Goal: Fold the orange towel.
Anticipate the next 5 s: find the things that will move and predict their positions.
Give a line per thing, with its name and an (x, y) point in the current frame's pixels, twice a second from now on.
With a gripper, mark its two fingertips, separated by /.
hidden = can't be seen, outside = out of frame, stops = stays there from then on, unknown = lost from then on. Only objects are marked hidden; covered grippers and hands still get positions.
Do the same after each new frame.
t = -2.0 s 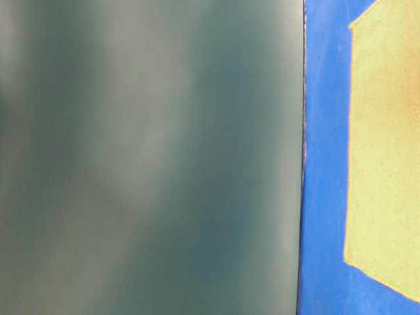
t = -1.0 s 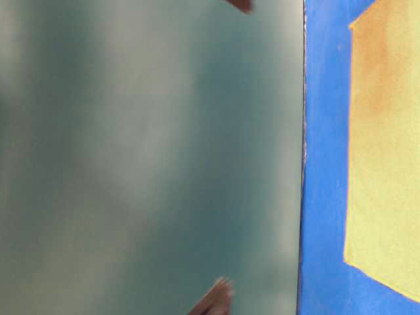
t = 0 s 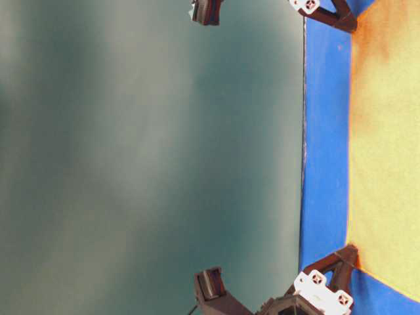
orange towel: (390, 148) (390, 148) (381, 148) (384, 146) (405, 150) (416, 157) (416, 157) (416, 157) (416, 157) (417, 154) (398, 154)
left gripper: (356, 249)/(352, 245) (356, 251)/(352, 247) (322, 250)/(319, 247) (355, 268)/(351, 264) (417, 307)/(410, 303) outside outside outside (419, 297)/(394, 285) (419, 294)/(413, 284) (383, 294)/(377, 285)
right gripper: (356, 27)/(352, 31) (356, 28)/(352, 32) (324, 32)/(320, 37) (335, 23)/(331, 28) outside outside outside outside outside outside outside

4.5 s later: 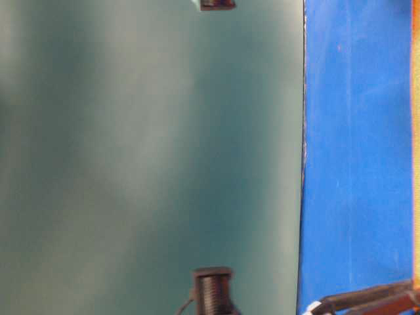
orange towel: (417, 154) (398, 154) (380, 154) (361, 154) (348, 154) (342, 116) (346, 96) (350, 50) (364, 21) (372, 76) (373, 97)
left gripper: (419, 294)/(413, 284) (383, 294)/(377, 285) (346, 293)/(341, 286) (310, 293)/(305, 287) (280, 279)/(275, 273) (296, 173)/(291, 167) (292, 73)/(285, 65) (296, 12)/(289, 11) outside (419, 100)/(419, 96) (419, 120)/(419, 116)
right gripper: outside outside outside outside outside (249, 51)/(245, 56) (245, 107)/(241, 111) (251, 84)/(247, 88) (259, 53)/(255, 57) (289, 119)/(285, 124) (290, 138)/(286, 143)

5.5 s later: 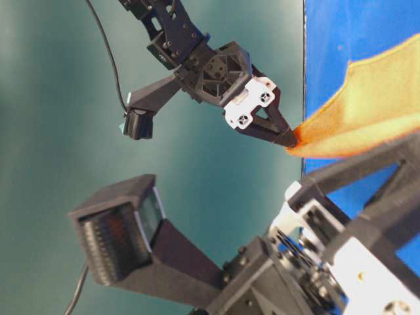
orange towel: (375, 108) (378, 113) (381, 118) (384, 123) (384, 123) (384, 123) (385, 124) (387, 125) (383, 125) (369, 127) (362, 127)
left gripper: (419, 151)/(419, 121) (347, 205)/(346, 185) (275, 259)/(272, 248) (202, 313)/(197, 312) (212, 267)/(205, 263) (264, 190)/(255, 185) (333, 169)/(326, 165) (348, 171)/(345, 168) (341, 170)/(338, 167) (309, 168)/(306, 165) (295, 169)/(291, 167)
right gripper: (297, 141)/(293, 146) outside outside outside outside (292, 45)/(287, 52) (346, 77)/(341, 84) (353, 85)/(350, 89) (346, 84)/(342, 89) (315, 82)/(311, 87) (301, 81)/(297, 85)

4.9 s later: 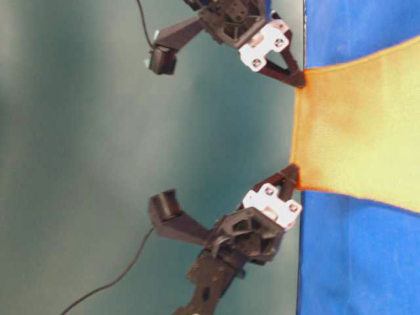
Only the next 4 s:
orange towel: (364, 127) (353, 127) (380, 126) (402, 125) stops
left gripper: (298, 168)/(295, 165) (282, 175)/(278, 172) (358, 189)/(357, 185) (419, 202)/(419, 197) (418, 213)/(392, 200) (307, 268)/(284, 256) outside outside outside
right gripper: (305, 83)/(302, 87) (284, 73)/(280, 78) (359, 55)/(357, 61) (419, 38)/(419, 47) (417, 27)/(402, 40) outside outside outside outside

